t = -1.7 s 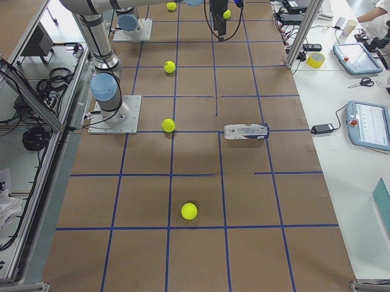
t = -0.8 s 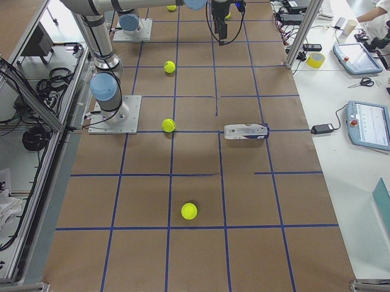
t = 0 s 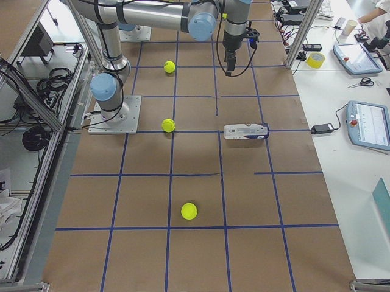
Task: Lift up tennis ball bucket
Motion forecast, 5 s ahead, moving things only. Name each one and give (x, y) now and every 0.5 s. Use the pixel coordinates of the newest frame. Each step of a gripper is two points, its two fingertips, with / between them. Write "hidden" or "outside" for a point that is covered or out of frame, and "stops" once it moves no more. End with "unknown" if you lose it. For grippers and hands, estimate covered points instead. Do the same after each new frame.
white tennis ball can: (246, 131) (246, 131) (246, 131) (246, 131) (246, 131) (246, 131) (246, 131) (246, 131) (246, 131) (247, 130) (247, 115)
robot's right gripper: (226, 59)/(227, 71) (237, 88)/(239, 101) (244, 111)/(246, 124) (245, 124)/(247, 137) (244, 127)/(245, 140) (243, 128)/(244, 141) (242, 128)/(244, 141) (242, 128)/(244, 141) (243, 129)/(244, 141) (244, 128)/(246, 139) (245, 121)/(247, 130)

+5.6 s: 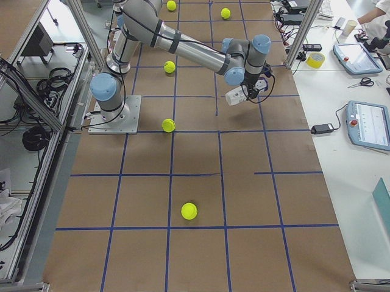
white tennis ball can: (247, 92) (244, 73) (239, 59) (231, 54) (224, 49) (219, 47) stops
robot's right gripper: (242, 92)/(248, 100) (238, 71)/(247, 77) (232, 56)/(242, 59) (224, 49)/(234, 51) (217, 47)/(227, 48) (214, 47)/(225, 48) (211, 48)/(224, 49) (210, 48)/(223, 49) (211, 41)/(224, 42) (216, 35)/(230, 38) (216, 36)/(230, 43)

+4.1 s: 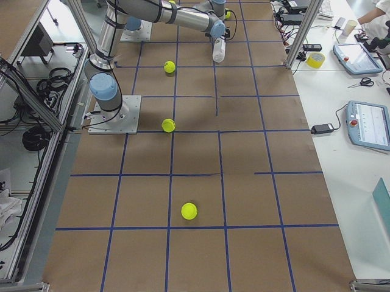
white tennis ball can: (219, 48) (219, 48) (219, 48) (219, 48) (219, 48) (219, 48) (219, 48) (219, 48) (221, 46) (224, 43) (227, 40)
robot's left gripper: outside outside outside (218, 3)/(218, 5) (223, 17)/(223, 17) (224, 26)/(225, 25) (221, 34)/(222, 32) (218, 37)/(220, 36) (219, 38)/(220, 37) (226, 31)/(227, 30) (234, 22)/(234, 22)
robot's right gripper: (211, 39)/(225, 41) (216, 35)/(230, 38) (216, 36)/(230, 44) (211, 34)/(224, 45) (209, 32)/(219, 44) (208, 32)/(213, 45) (207, 29)/(209, 42) (206, 30)/(207, 43) stops

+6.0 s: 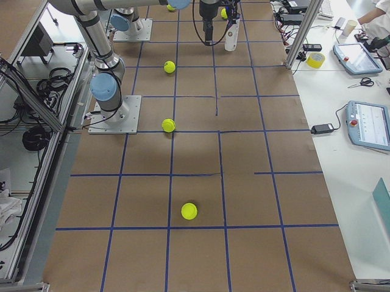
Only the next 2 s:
robot's left gripper: (234, 24)/(234, 24) (233, 22)/(233, 27) (232, 12)/(233, 19) outside/(225, 0) outside

